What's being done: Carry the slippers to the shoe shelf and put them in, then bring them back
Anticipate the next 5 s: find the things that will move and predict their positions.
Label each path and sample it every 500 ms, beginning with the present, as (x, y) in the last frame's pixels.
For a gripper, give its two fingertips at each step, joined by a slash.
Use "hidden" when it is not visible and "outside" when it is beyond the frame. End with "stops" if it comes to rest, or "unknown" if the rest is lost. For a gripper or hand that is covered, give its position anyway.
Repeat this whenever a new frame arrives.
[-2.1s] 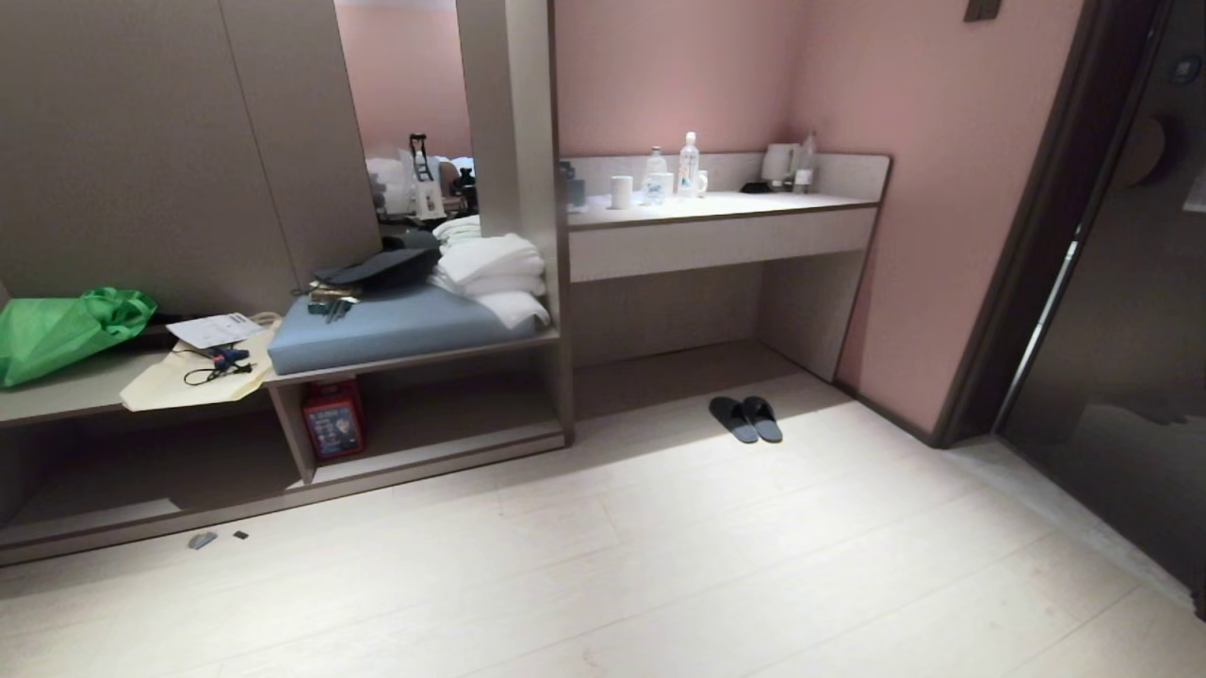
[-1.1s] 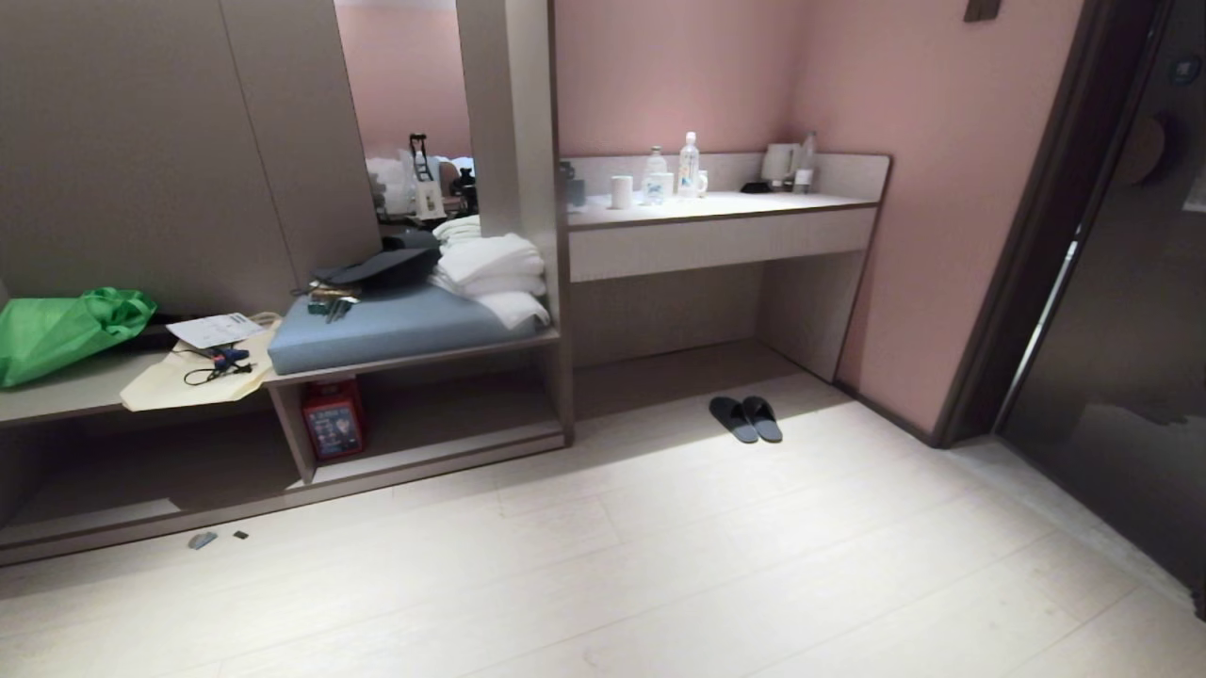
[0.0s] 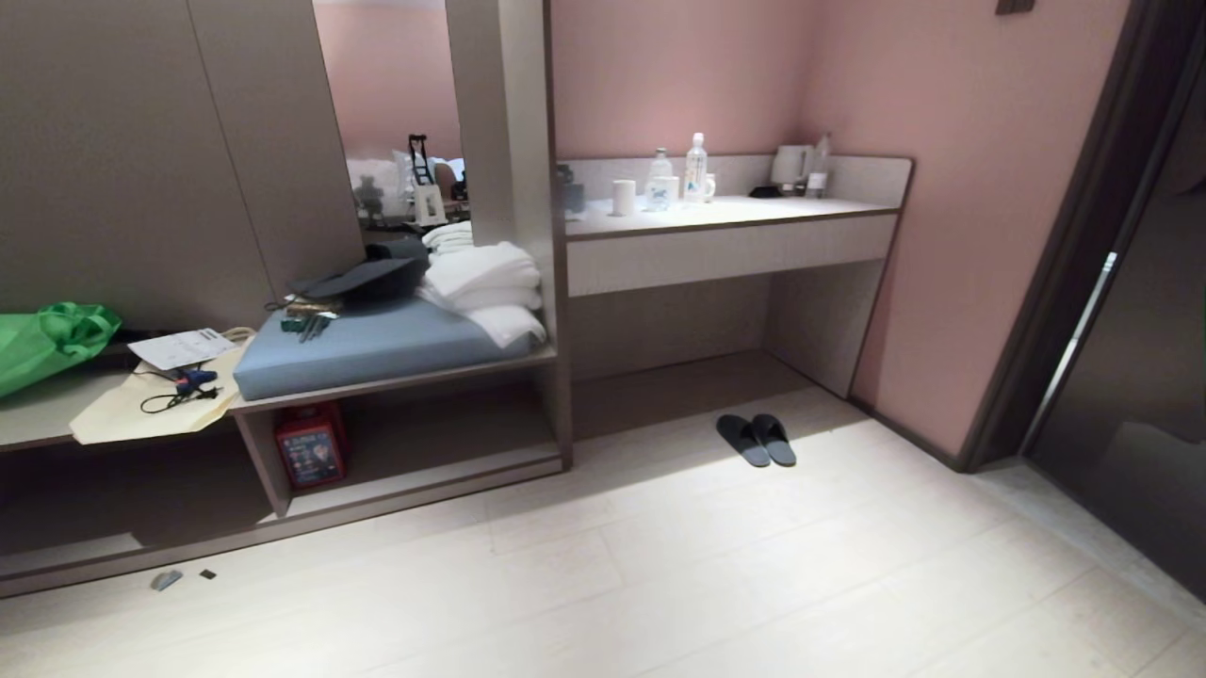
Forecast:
dark grey slipper (left foot): (742, 441) (751, 458) (762, 481) (774, 504) (786, 528) (798, 554) (801, 561) (862, 589) (919, 616) (935, 626) (907, 630)
dark grey slipper (right foot): (774, 439) (783, 458) (796, 480) (810, 502) (824, 526) (840, 552) (844, 559) (910, 592) (971, 623) (990, 634) (961, 640)

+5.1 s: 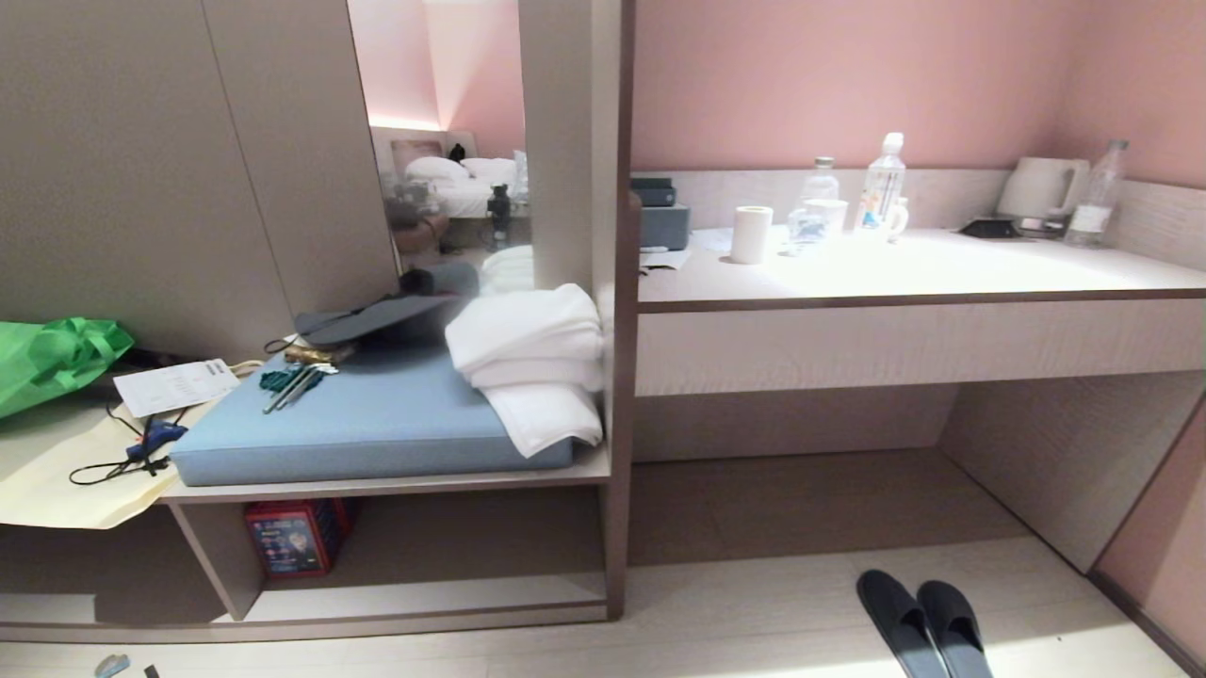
dark grey slipper (left foot): (903, 631) (860, 633) (818, 636) (791, 634) (786, 630) (786, 606) (787, 575) (789, 545) (794, 516) (801, 488) (808, 461)
dark grey slipper (right foot): (957, 640) (916, 643) (874, 645) (847, 644) (840, 640) (840, 616) (842, 586) (845, 557) (850, 529) (859, 502) (868, 474)

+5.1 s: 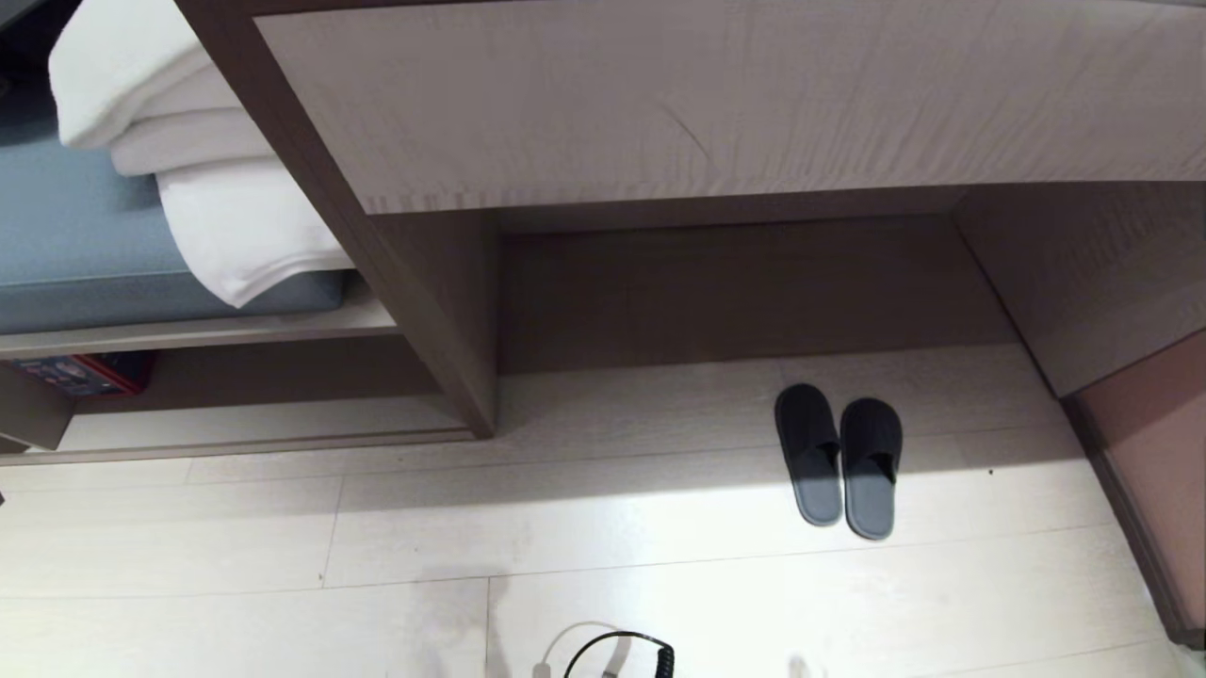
dark grey slipper (left foot): (810, 454) (822, 427) (836, 399) (855, 371) (876, 343) (907, 312) (944, 279) (980, 252) stops
dark grey slipper (right foot): (871, 467) (885, 441) (902, 415) (924, 388) (950, 362) (984, 333) (1025, 303) (1065, 280) stops
robot's right gripper: outside outside outside outside outside outside outside outside outside (1176, 543)/(1180, 542) (1066, 395)/(1070, 395)

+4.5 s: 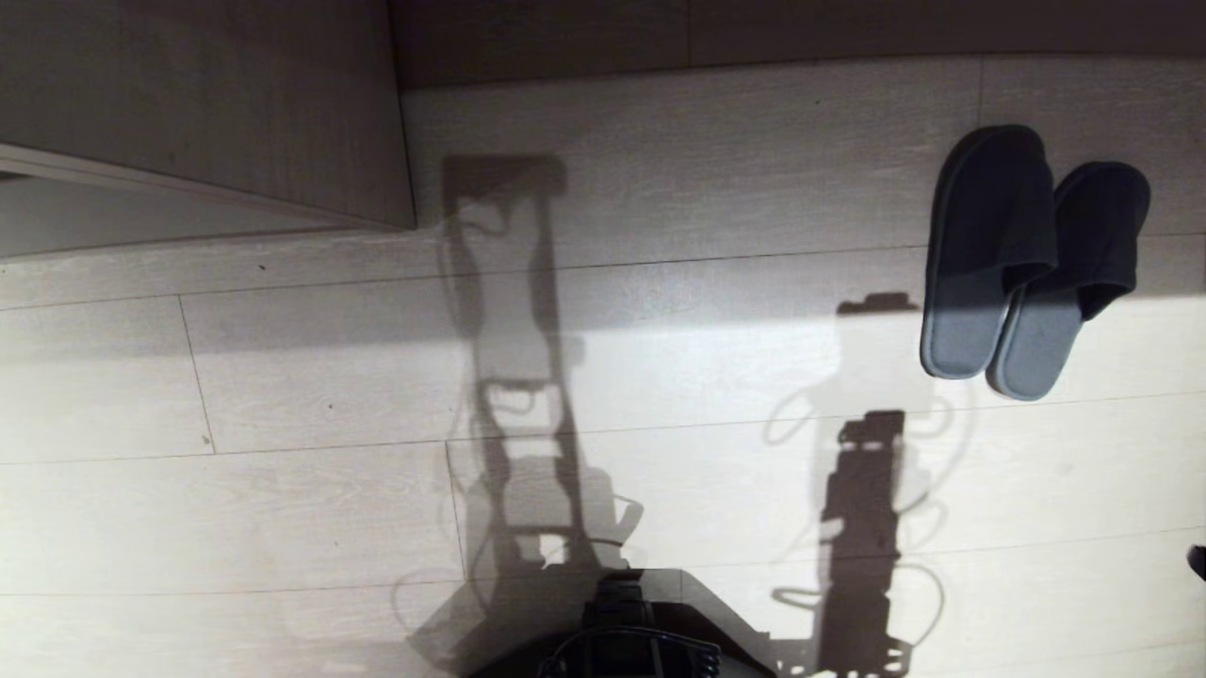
dark grey slipper (left foot): (982, 250) (982, 250) (982, 250) (982, 250) (983, 250) (984, 250) (984, 250) (986, 245) (988, 239) (991, 232) (1003, 235)
dark grey slipper (right foot): (1068, 279) (1068, 279) (1068, 279) (1070, 276) (1072, 274) (1074, 271) (1074, 271) (1076, 267) (1078, 262) (1080, 256) (1075, 252)
robot's right gripper: (1189, 557)/(1193, 557) (1071, 396)/(1074, 396) (1027, 344)/(1088, 338) (1021, 323)/(1108, 319) (1010, 293)/(1100, 295) (1004, 276)/(1096, 278) (986, 280)/(1074, 281) (977, 262)/(1065, 262) (991, 253)/(1047, 252) (999, 246)/(1031, 244) (1024, 235)/(1027, 235)

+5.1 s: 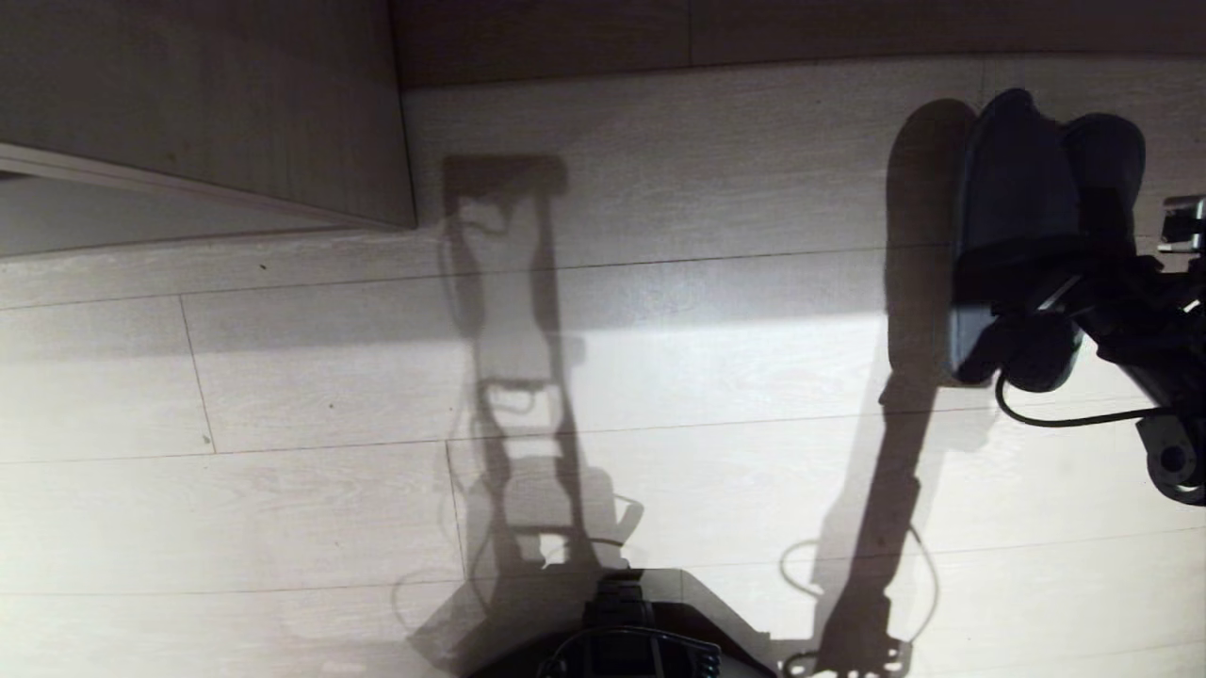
dark grey slipper (left foot): (1006, 235) (1057, 262) (1131, 298) (1189, 379) (1193, 480) (1155, 580) (1132, 641) (1135, 665) stops
dark grey slipper (right foot): (1074, 250) (1132, 273) (1195, 305) hidden (1204, 471) (1204, 548) (1204, 619) hidden hidden hidden hidden
robot's right gripper: (1032, 235)/(1035, 235) (1067, 250)/(1070, 250) (1150, 278)/(1154, 276) (1203, 382)/(1204, 379) (1198, 474)/(1200, 470) (1169, 603)/(1173, 601) outside outside stops

